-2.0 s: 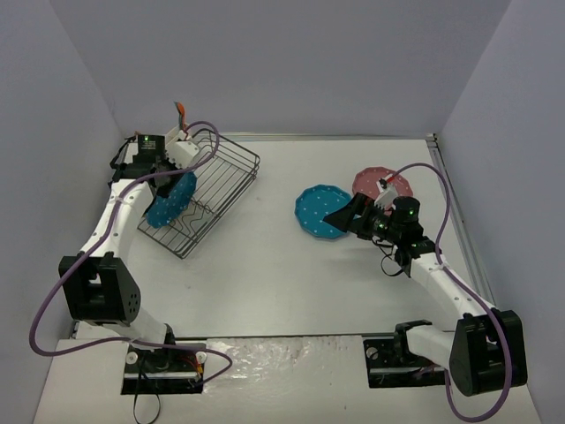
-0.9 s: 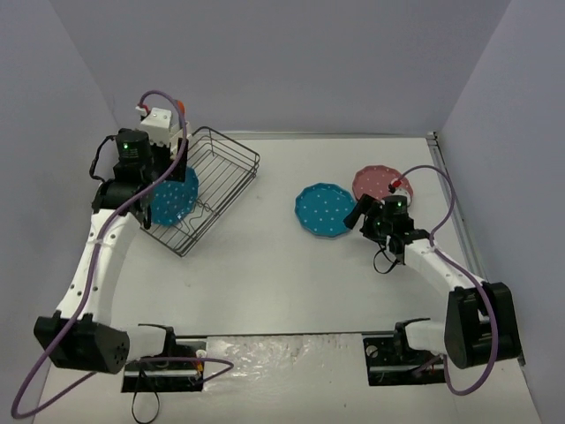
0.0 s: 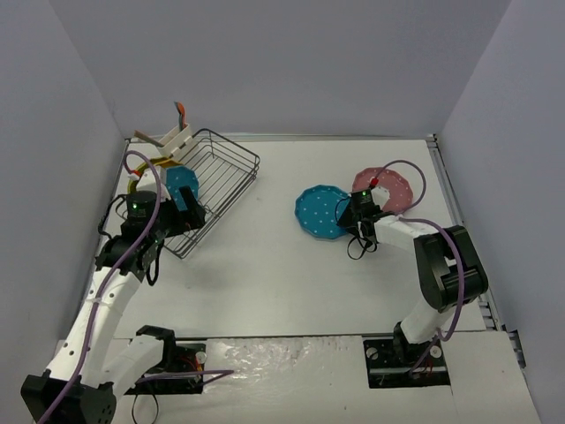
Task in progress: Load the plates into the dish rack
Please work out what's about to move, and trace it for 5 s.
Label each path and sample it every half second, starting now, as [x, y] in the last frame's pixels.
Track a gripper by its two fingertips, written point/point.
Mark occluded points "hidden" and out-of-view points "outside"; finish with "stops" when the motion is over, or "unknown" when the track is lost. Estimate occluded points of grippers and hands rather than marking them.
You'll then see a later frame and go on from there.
blue polka-dot plate: [323, 211] [320, 210] [314, 221] [310, 227] [307, 228] [310, 227] [304, 228] [280, 207] [211, 181] [177, 179] [178, 188]
robot's left gripper: [171, 218]/[204, 210] [220, 226]/[250, 221] [252, 242]/[280, 232] [272, 248]/[296, 233] [285, 241]/[304, 226] [294, 236]/[299, 231] [290, 233]/[294, 229] [267, 205]/[273, 205] [182, 163]/[189, 167] [160, 168]/[166, 173] [167, 176]/[172, 181]
robot's right gripper: [343, 223]/[356, 230] [346, 223]/[348, 224] [340, 232]/[341, 234] [334, 238]/[336, 240] [330, 240]/[332, 242] [332, 243]/[333, 245] [328, 223]/[346, 241] [342, 196]/[367, 210] [344, 203]/[372, 213] [343, 207]/[371, 215] [342, 211]/[371, 219]

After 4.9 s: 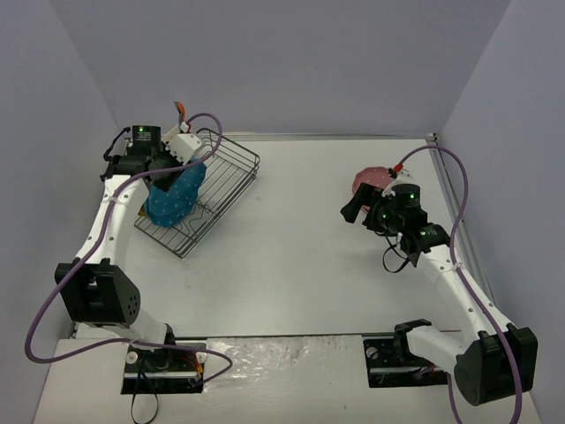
blue polka-dot plate: [177, 187] [182, 193] [177, 201] stops
pink polka-dot plate: [382, 191] [382, 191] [382, 191] [382, 191] [382, 191] [382, 191] [381, 190] [380, 192] [379, 198] [380, 204] [380, 205]
robot's left gripper: [165, 176]/[170, 181] [171, 180]/[176, 184] [165, 184]/[178, 194] [157, 176]/[181, 191] [146, 169]/[182, 176] [150, 193]/[186, 195] [154, 191]/[189, 191] [156, 190]/[190, 191] stops
robot's right gripper: [343, 210]/[371, 218] [342, 211]/[370, 219] [343, 213]/[371, 221] [350, 210]/[379, 220] [376, 203]/[402, 223] [392, 204]/[408, 220] [394, 211]/[397, 215] [397, 205]/[400, 208] [400, 211]/[403, 214] [401, 220]/[403, 222] [394, 214]/[406, 227]

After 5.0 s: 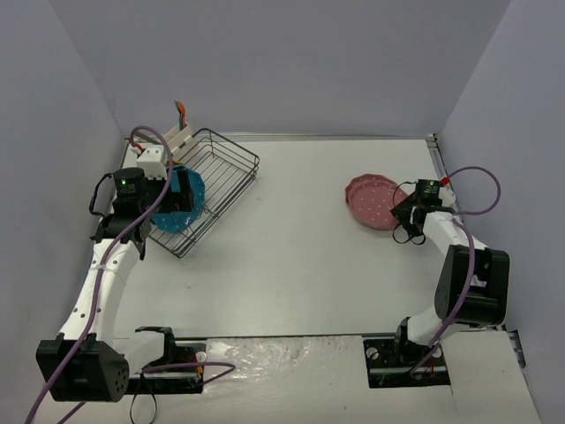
pink polka-dot plate: [380, 205] [380, 205] [380, 205] [381, 205] [381, 206] [370, 195] [333, 184] [303, 189] [300, 188] [298, 188] [270, 202]
robot's left gripper: [159, 192]/[193, 192] [159, 192]/[193, 192] [159, 192]/[193, 192] [160, 192]/[193, 193] [162, 193]/[195, 192] [196, 196]/[223, 190] [249, 198]/[273, 192] [265, 197]/[285, 186] [277, 194]/[288, 186] [278, 193]/[282, 190] [257, 212]/[263, 212]
robot's right gripper: [395, 215]/[405, 226] [391, 213]/[407, 233] [389, 213]/[399, 230] [393, 214]/[397, 223] [395, 214]/[397, 219] [395, 202]/[397, 207] [352, 189]/[354, 192] [326, 189]/[327, 192] [322, 187]/[323, 190] [321, 189]/[322, 191] [321, 183]/[334, 192]

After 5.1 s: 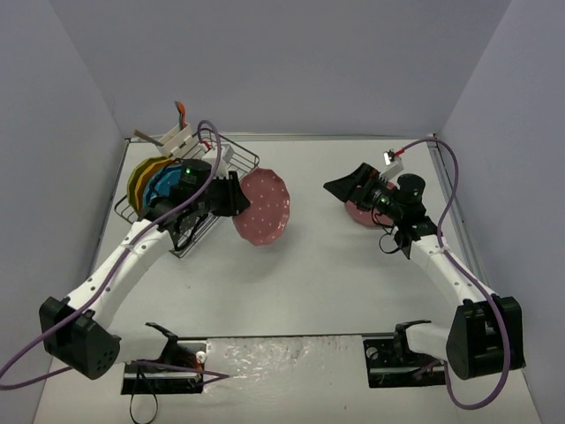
pink polka-dot plate: [260, 206] [194, 181] [177, 188] [184, 194] [187, 204] stops
pink polka-dot plate: [373, 201] [373, 201] [373, 201] [373, 201] [373, 201] [373, 201] [373, 201] [373, 201] [368, 202] [360, 206] [350, 213]
robot's left gripper: [242, 202]/[248, 202] [177, 171]/[184, 175] [166, 174]/[172, 179] [175, 185]/[180, 190] [177, 189]/[185, 195] [169, 181]/[187, 195] [146, 166]/[180, 176] [134, 199]/[172, 197] [147, 198]/[183, 195] [220, 206]/[249, 203] [265, 232]/[291, 223]
robot's right gripper: [326, 184]/[343, 192] [336, 192]/[354, 201] [339, 198]/[356, 207] [341, 200]/[358, 209] [341, 201]/[359, 210] [345, 204]/[366, 215] [374, 205]/[399, 223] [383, 211]/[400, 227] [386, 217]/[393, 224] [382, 220]/[383, 222] [367, 229]/[368, 231]

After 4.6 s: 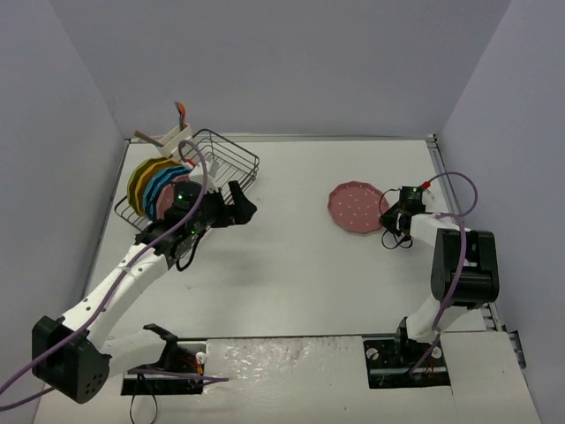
pink polka-dot plate: [358, 207] [348, 214] [338, 220] [332, 223] [330, 224] [327, 224] [312, 217] [257, 191] [214, 187] [191, 196] [192, 205]
robot's left gripper: [225, 208]/[254, 205] [267, 233]/[293, 224] [293, 239]/[315, 225] [307, 237]/[325, 223] [313, 233]/[316, 229] [310, 233]/[314, 229] [295, 222]/[300, 220] [237, 183]/[244, 186] [169, 166]/[176, 170] [175, 184]/[181, 188] [179, 194]/[185, 198]
robot's right gripper: [381, 221]/[382, 223] [366, 229]/[368, 231] [360, 231]/[362, 234] [353, 236]/[355, 238] [352, 237]/[354, 240] [348, 226]/[359, 243] [355, 203]/[376, 220] [357, 200]/[380, 214] [355, 200]/[378, 213] [354, 202]/[376, 215] [352, 202]/[374, 215]

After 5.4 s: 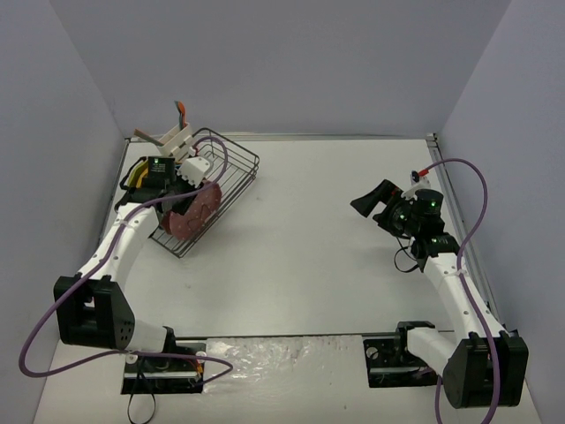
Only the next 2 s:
robot's left gripper: [180, 197]/[187, 202] [170, 184]/[191, 197] [129, 177]/[168, 183] [83, 231]/[131, 222] [98, 259]/[142, 250]
robot's right gripper: [352, 202]/[373, 216] [352, 202]/[373, 216] [361, 184]/[386, 194] [382, 174]/[418, 179] [397, 198]/[437, 202]

